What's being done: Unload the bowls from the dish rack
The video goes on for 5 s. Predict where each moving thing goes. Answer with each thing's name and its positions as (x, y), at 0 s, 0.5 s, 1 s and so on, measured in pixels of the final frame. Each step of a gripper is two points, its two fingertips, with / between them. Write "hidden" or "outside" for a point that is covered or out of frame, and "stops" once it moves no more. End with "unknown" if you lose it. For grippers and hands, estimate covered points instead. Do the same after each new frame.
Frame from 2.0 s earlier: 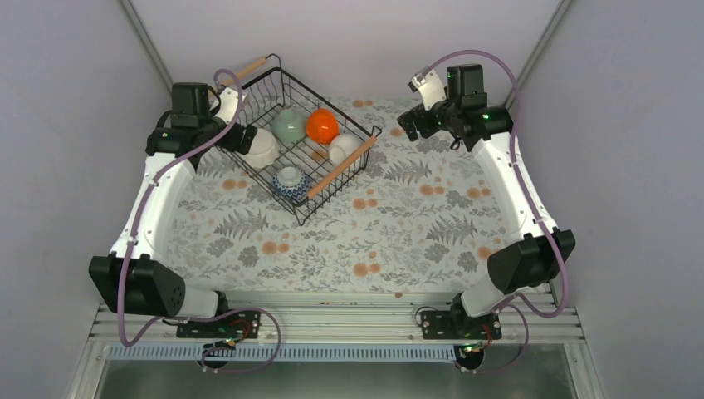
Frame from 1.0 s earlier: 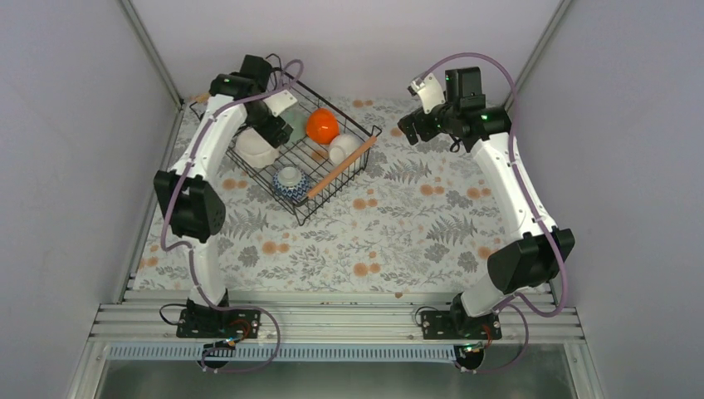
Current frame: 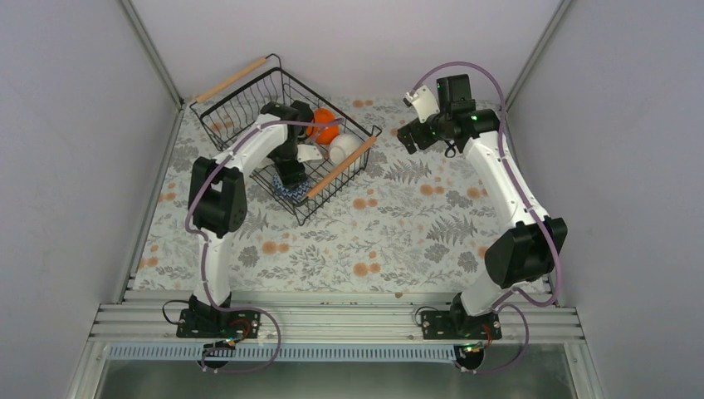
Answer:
blue patterned bowl: (290, 184) (292, 185) (293, 184) (296, 182) (307, 139) (329, 117) (347, 123) (359, 120) (367, 115) (389, 104) (450, 130)
robot's left gripper: (282, 167)/(294, 190) (286, 169)/(294, 187) (289, 170)/(295, 183) (290, 167)/(297, 179) (295, 127)/(305, 140) (313, 107)/(324, 119) (333, 115)/(343, 128) (339, 113)/(348, 125) (344, 116)/(352, 129) (335, 104)/(353, 131) (262, 100)/(290, 130)
robot's right gripper: (399, 137)/(429, 118) (399, 138)/(429, 119) (399, 140)/(428, 120) (400, 139)/(430, 120) (400, 125)/(431, 106) (369, 129)/(387, 116) (362, 129)/(366, 120) (365, 125)/(366, 121) (361, 125)/(361, 125) (372, 120)/(373, 120) (441, 121)/(443, 120)

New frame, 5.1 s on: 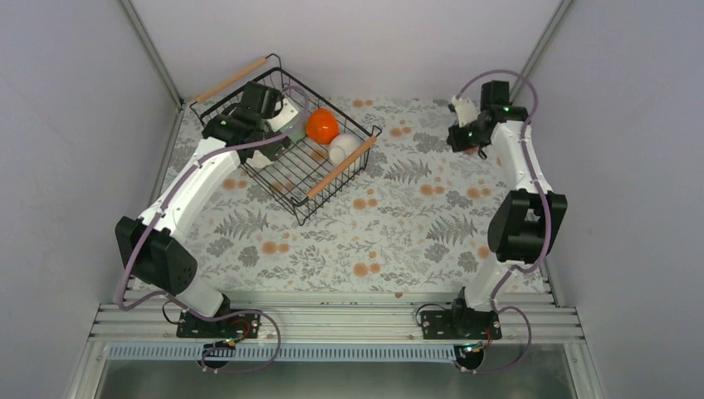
blue patterned bowl: (471, 141) (468, 164) (465, 168) stops
robot's left gripper: (252, 112)/(279, 140) (238, 102)/(266, 129) (243, 103)/(269, 130) (249, 103)/(274, 130) (271, 95)/(295, 121) (290, 109)/(311, 133) (284, 98)/(306, 121) (276, 109)/(296, 129) (284, 113)/(302, 134) (285, 115)/(302, 137) (288, 123)/(303, 146)
robot's right gripper: (449, 142)/(451, 141) (454, 172)/(456, 171) (452, 179)/(456, 177) (450, 179)/(459, 174) (437, 158)/(454, 150) (424, 134)/(442, 125) (416, 128)/(434, 119) (414, 129)/(432, 121) (411, 127)/(430, 119) stops

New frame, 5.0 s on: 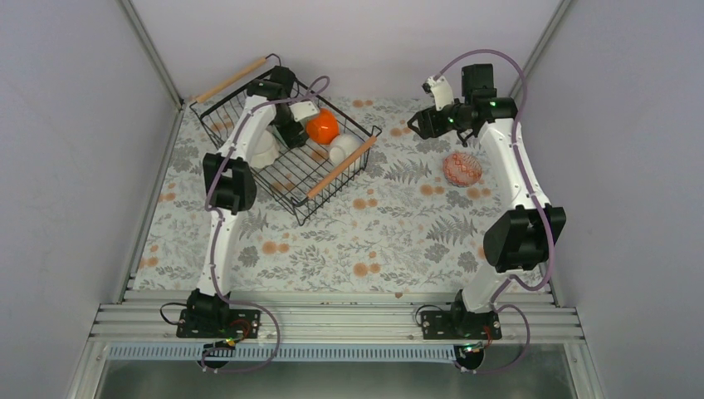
robot's left gripper: (289, 123)/(303, 146) (281, 100)/(299, 124) (281, 100)/(299, 123) (281, 111)/(298, 132) (283, 112)/(297, 130) (287, 113)/(296, 124) (288, 113)/(297, 124) (291, 110)/(304, 127) stops
robot's right gripper: (409, 125)/(428, 116) (408, 128)/(427, 120) (407, 129)/(426, 121) (406, 130)/(425, 123) (405, 131)/(423, 123) (404, 132)/(421, 125) (403, 133)/(420, 126) (403, 133)/(420, 126) (403, 135)/(420, 128) stops

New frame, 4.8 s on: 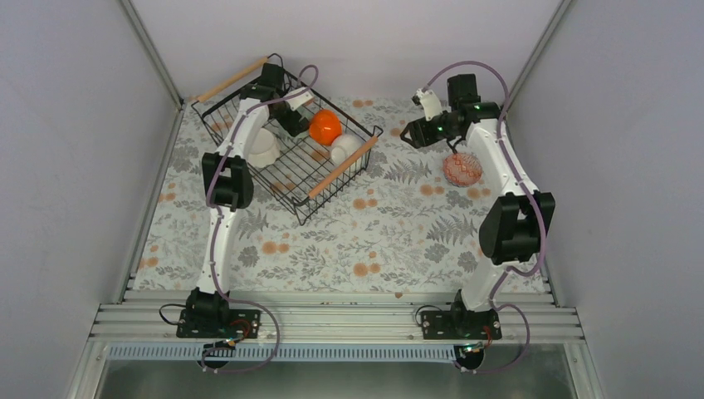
pale green bowl: (295, 122) (301, 127) (301, 128) (300, 131) (299, 120) (298, 111) (306, 98) (327, 101) (340, 105) (347, 107) (360, 107)
plain white bowl: (347, 151) (336, 161) (312, 169) stops
robot's left gripper: (292, 109)/(308, 130) (298, 115)/(306, 126) (298, 115)/(307, 126) (296, 118)/(305, 129) (292, 106)/(302, 117) (290, 97)/(301, 108) (292, 82)/(304, 93) (323, 91)/(333, 102) (327, 90)/(336, 100) (332, 94)/(340, 104) (339, 107)/(345, 115)
robot's right gripper: (402, 137)/(419, 130) (399, 140)/(416, 133) (399, 140)/(416, 133) (399, 139)/(415, 132) (395, 136)/(411, 128) (382, 129)/(396, 121) (362, 120)/(370, 113) (353, 120)/(359, 116) (352, 116)/(355, 113) stops

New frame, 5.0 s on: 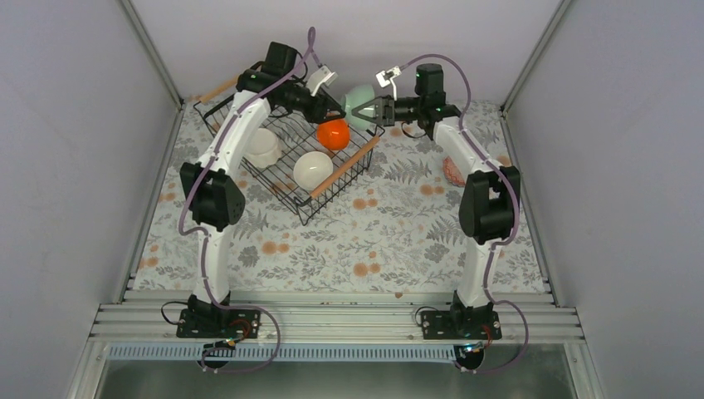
pale green bowl: (361, 107) (373, 100) (423, 120) (459, 160) (463, 165) stops
robot's left gripper: (340, 109)/(345, 115) (322, 96)/(337, 115) (285, 93)/(308, 116) (271, 98)/(294, 122) (268, 105)/(291, 129) (268, 107)/(291, 131) (269, 108)/(292, 132) (270, 107)/(292, 131) (270, 108)/(292, 131) (266, 106)/(288, 130) (259, 98)/(280, 122)
robot's right gripper: (353, 112)/(353, 112) (361, 108)/(362, 107) (413, 140)/(416, 139) (454, 173)/(457, 172) (456, 180)/(459, 179) (457, 178)/(459, 177) (454, 177)/(457, 175) (450, 178)/(459, 172) (443, 173)/(453, 168) (433, 162)/(447, 154) (380, 127)/(394, 113)

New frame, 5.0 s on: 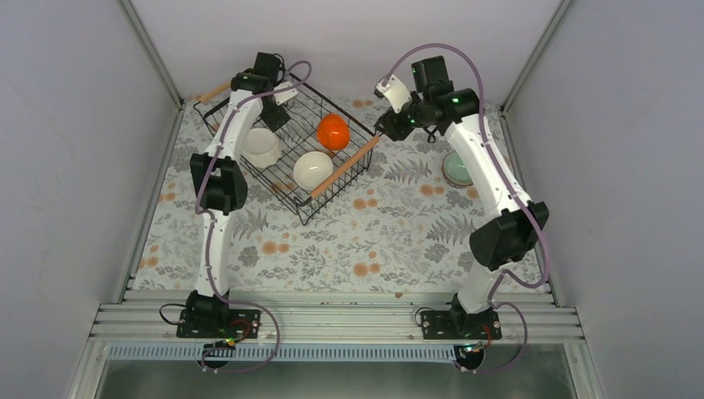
robot's left gripper: (259, 100)/(279, 124) (247, 115)/(266, 139) (252, 113)/(270, 137) (251, 102)/(268, 128) (249, 99)/(266, 125) (263, 124)/(275, 145) (270, 141)/(280, 162) (268, 140)/(281, 161) (267, 143)/(278, 164) (267, 143)/(276, 161) (261, 134)/(269, 152)
robot's right gripper: (376, 127)/(390, 114) (355, 138)/(366, 126) (348, 141)/(359, 129) (347, 142)/(358, 129) (347, 144)/(358, 131) (347, 146)/(358, 133) stops

